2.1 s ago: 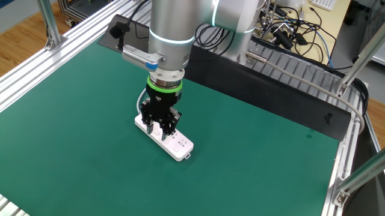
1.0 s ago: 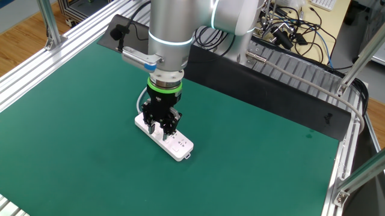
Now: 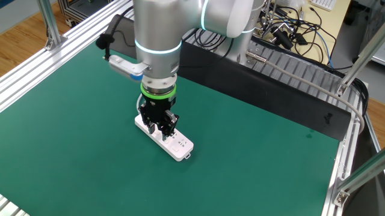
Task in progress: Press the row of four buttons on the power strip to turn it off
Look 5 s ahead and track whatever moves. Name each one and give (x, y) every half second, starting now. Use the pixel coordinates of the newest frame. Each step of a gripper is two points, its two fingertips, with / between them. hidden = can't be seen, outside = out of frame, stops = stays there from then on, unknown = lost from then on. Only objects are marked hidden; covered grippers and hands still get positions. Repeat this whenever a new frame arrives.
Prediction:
gripper: (163, 140)/(153, 134) (164, 139)/(153, 134) (165, 140)/(155, 134) (165, 141)/(155, 136) (166, 142)/(155, 136) (170, 143)/(160, 137) (175, 146)/(164, 140) (179, 148)/(169, 142) stops

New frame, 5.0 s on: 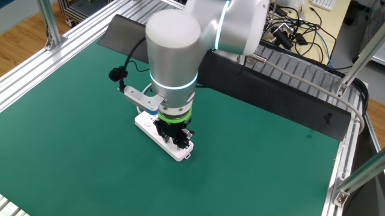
gripper: (179, 149)/(169, 143) (180, 148)/(169, 142) (180, 148)/(169, 142) (179, 147)/(169, 141) (179, 146)/(169, 140) (179, 146)/(168, 140) (178, 145)/(167, 139) (172, 144)/(161, 139) (168, 143)/(157, 138) (164, 143)/(153, 138) (163, 142)/(152, 137)

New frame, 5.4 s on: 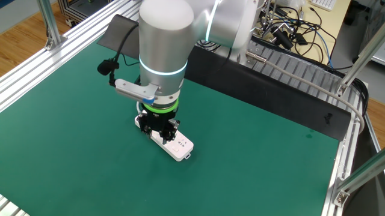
gripper: (163, 143)/(151, 139) (162, 143)/(151, 139) (162, 144)/(151, 139) (161, 145)/(152, 139) (165, 148)/(158, 140) (169, 150)/(164, 141) (169, 152)/(165, 142) stops

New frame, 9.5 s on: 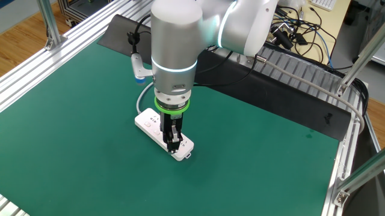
gripper: (171, 154)/(168, 144) (172, 153)/(169, 143) (172, 152)/(169, 143) (171, 153)/(168, 143) (171, 153)/(168, 143) (171, 153)/(167, 143) (171, 148)/(167, 138) (172, 149)/(166, 140) (172, 148)/(165, 139) (169, 144)/(160, 136) (168, 142)/(158, 134)

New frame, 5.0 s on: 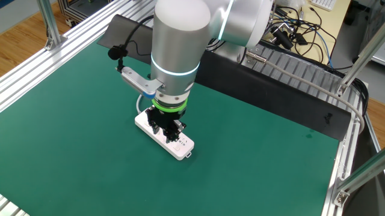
gripper: (167, 141)/(157, 134) (166, 139)/(154, 133) (161, 137)/(149, 133) (163, 132)/(152, 128) (163, 133)/(154, 128) (165, 135)/(158, 128) (169, 136)/(164, 128) (171, 139)/(166, 130) stops

